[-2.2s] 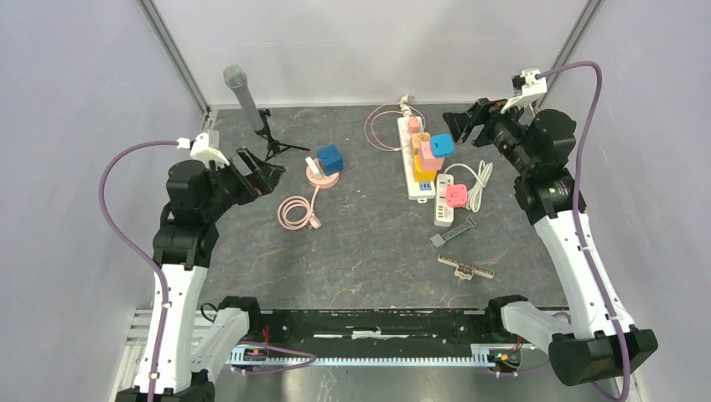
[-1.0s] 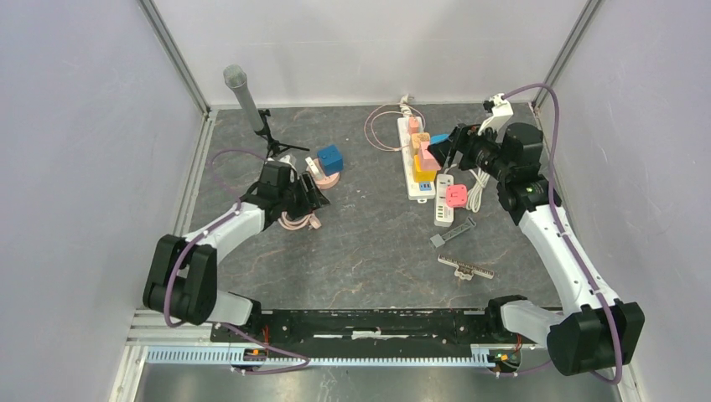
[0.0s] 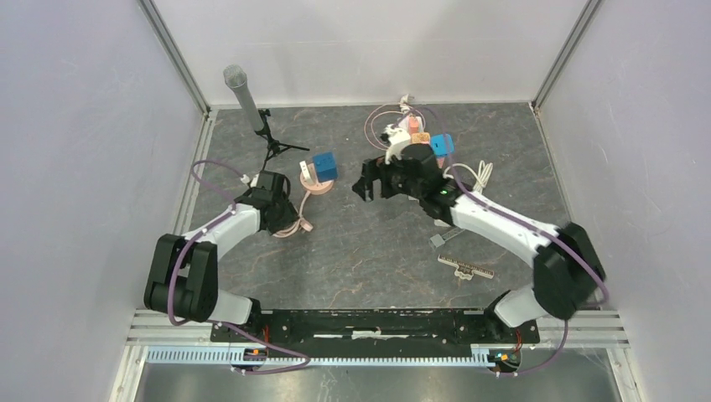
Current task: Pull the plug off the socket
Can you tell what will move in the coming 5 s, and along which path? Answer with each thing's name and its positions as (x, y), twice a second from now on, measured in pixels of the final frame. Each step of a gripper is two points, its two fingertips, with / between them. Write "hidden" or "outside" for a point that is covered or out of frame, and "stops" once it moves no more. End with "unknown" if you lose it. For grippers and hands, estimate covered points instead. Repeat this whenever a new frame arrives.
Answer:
dark blue cube adapter: (324, 167) (320, 169) (318, 169) hidden hidden (353, 208) hidden hidden hidden hidden (358, 205)
white flat plug adapter: (306, 172) (301, 175) (304, 178) (321, 194) (339, 213) stops
round pink socket with cord: (317, 181) (313, 184) (317, 188) (333, 204) (350, 222) stops
robot's left gripper: (281, 226)/(294, 218) (281, 207)/(300, 194) (272, 208)/(292, 193) (272, 206)/(295, 189) (277, 208)/(299, 192) (309, 219)/(326, 203) (323, 218)/(337, 204) (329, 219)/(341, 209) stops
robot's right gripper: (354, 187)/(379, 177) (316, 170)/(341, 160) (314, 173)/(331, 166) (339, 199)/(357, 190) (349, 218)/(373, 208) (348, 214)/(371, 204) stops

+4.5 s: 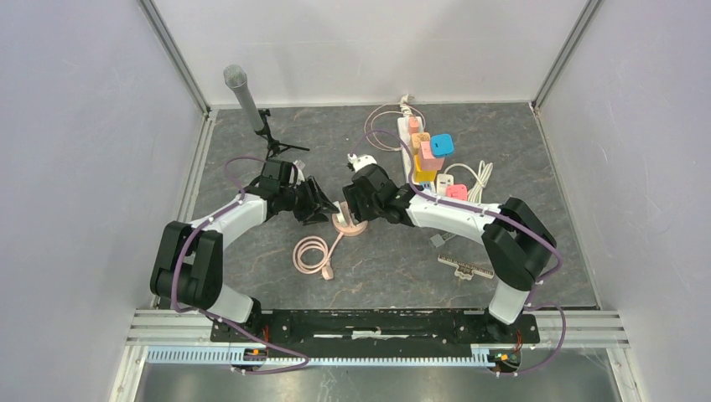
dark blue cube adapter: hidden (358, 205) (358, 205) hidden hidden hidden hidden hidden (345, 192) (361, 183) (360, 169)
white flat plug adapter: (341, 214) (342, 213) (342, 213) (338, 216) (334, 219) stops
robot's left gripper: (328, 219)/(337, 212) (329, 219)/(338, 211) (330, 218)/(339, 211) (320, 238)/(329, 231) (309, 229)/(321, 222) (316, 230)/(336, 217) (326, 227)/(340, 216) (327, 227)/(339, 219) (329, 227)/(342, 219) (329, 226)/(342, 218) (316, 213)/(342, 201)
robot's right gripper: (352, 214)/(370, 207) (352, 213)/(370, 205) (353, 212)/(371, 204) (351, 213)/(369, 204) (352, 214)/(370, 205) (348, 213)/(365, 205) (345, 214)/(363, 205) (344, 214)/(361, 205) (347, 212)/(365, 203) (355, 192)/(374, 187) (364, 173)/(383, 171)

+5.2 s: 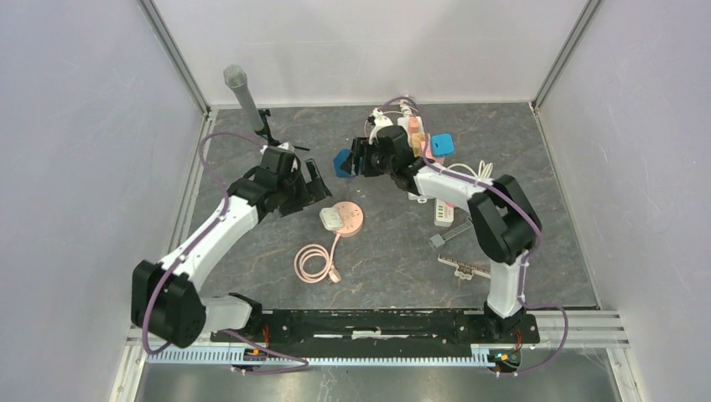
dark blue cube adapter: (345, 163) (322, 172) stops
robot's left gripper: (303, 206)/(330, 195) (295, 216)/(323, 205) (300, 221)/(327, 210) (307, 226)/(331, 216) (326, 223)/(338, 217) (333, 222)/(338, 218) (336, 221)/(342, 217) (336, 218)/(340, 216) stops
robot's right gripper: (342, 167)/(358, 165) (322, 175)/(334, 175) (323, 156)/(344, 152) (343, 185)/(363, 178) (356, 212)/(373, 207) (359, 218)/(370, 215) (357, 217)/(366, 214) (355, 217)/(364, 213) (349, 216)/(359, 211) stops

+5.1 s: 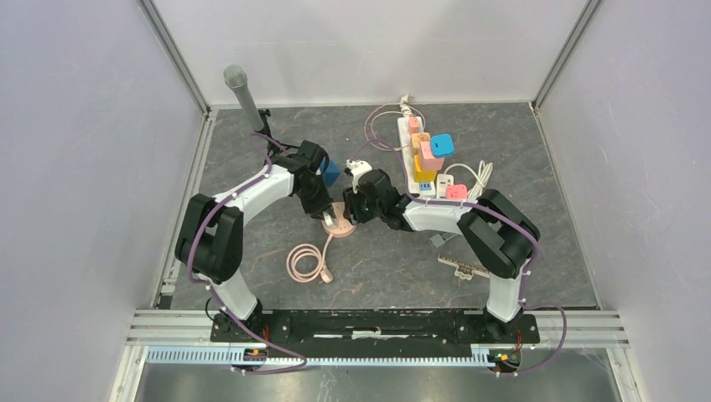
white flat plug adapter: (328, 217) (328, 215) (326, 211) (303, 198) (303, 197) (298, 202) stops
long white power strip: (417, 159) (417, 159) (417, 159) (417, 159) (417, 159) (417, 159) (417, 159) (417, 159) (416, 159) (409, 164) (388, 186)
light blue plug: (442, 145) (442, 145) (442, 145) (442, 145) (442, 145) (442, 145) (442, 145) (442, 145) (439, 144) (430, 148) (410, 172)
pink cube adapter: (431, 155) (431, 155) (431, 155) (431, 155) (431, 155) hidden (431, 155) (431, 155) (429, 155) (421, 162) (402, 185)
yellow cube adapter: (424, 169) (424, 169) (424, 169) (424, 169) hidden hidden (424, 169) (424, 169) (423, 169) (416, 175) (397, 198)
orange cube adapter: (420, 142) (420, 142) (420, 142) (420, 142) (420, 142) hidden (420, 142) (420, 142) (419, 142) (412, 148) (390, 169)
small pink charger with cable: (414, 124) (414, 124) (414, 124) (414, 124) (414, 124) (414, 124) (414, 124) (414, 124) (413, 124) (405, 129) (384, 148)
robot's left gripper: (331, 218)/(334, 216) (339, 209)/(343, 207) (327, 211)/(331, 209) (302, 197)/(306, 194) (304, 198)/(310, 192) (280, 207)/(301, 190) (273, 203)/(296, 185) (295, 213)/(318, 197) (321, 214)/(344, 201) (333, 208)/(356, 196) (352, 200)/(373, 186)
robot's right gripper: (345, 217)/(354, 212) (346, 217)/(355, 212) (343, 219)/(354, 213) (336, 217)/(352, 207) (356, 191)/(374, 184) (372, 181)/(391, 174) (424, 149)/(457, 147) (443, 148)/(466, 154) (442, 145)/(447, 147) (440, 147)/(441, 148) (421, 174)/(422, 175)

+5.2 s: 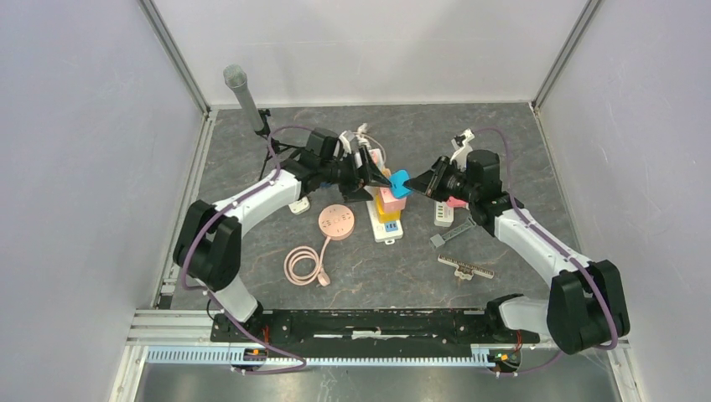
light blue plug: (400, 183) (400, 183) (398, 183) (397, 183) (397, 182) (397, 166) (426, 141) (439, 134) (426, 146) stops
robot's left gripper: (373, 197)/(390, 184) (381, 198)/(392, 190) (381, 198)/(386, 195) (380, 198)/(383, 196) (380, 198)/(384, 196) (381, 198)/(385, 196) (371, 177)/(385, 173) (343, 166)/(368, 158) (338, 173)/(366, 165) (337, 171)/(364, 163) (315, 159)/(344, 148)
robot's right gripper: (407, 184)/(408, 185) (403, 183)/(409, 186) (396, 186)/(399, 187) (395, 185)/(397, 186) (396, 184)/(397, 186) (395, 167)/(396, 168) (431, 136)/(433, 137) (439, 136)/(441, 137) (424, 148)/(426, 149) (424, 137)/(440, 144) (426, 146)/(450, 147)

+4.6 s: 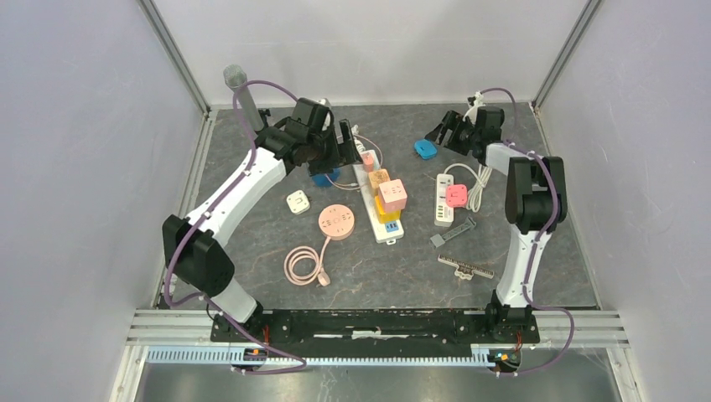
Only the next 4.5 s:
robot's left gripper: (334, 169)/(361, 160) (321, 160)/(348, 149) (334, 199)/(354, 188) (345, 203)/(361, 191) (359, 199)/(372, 189) (369, 202)/(378, 198) (373, 208)/(379, 206) stops
robot's right gripper: (426, 137)/(444, 144) (414, 160)/(438, 158) (384, 194)/(411, 185) (380, 198)/(405, 189) (383, 198)/(403, 193) stops

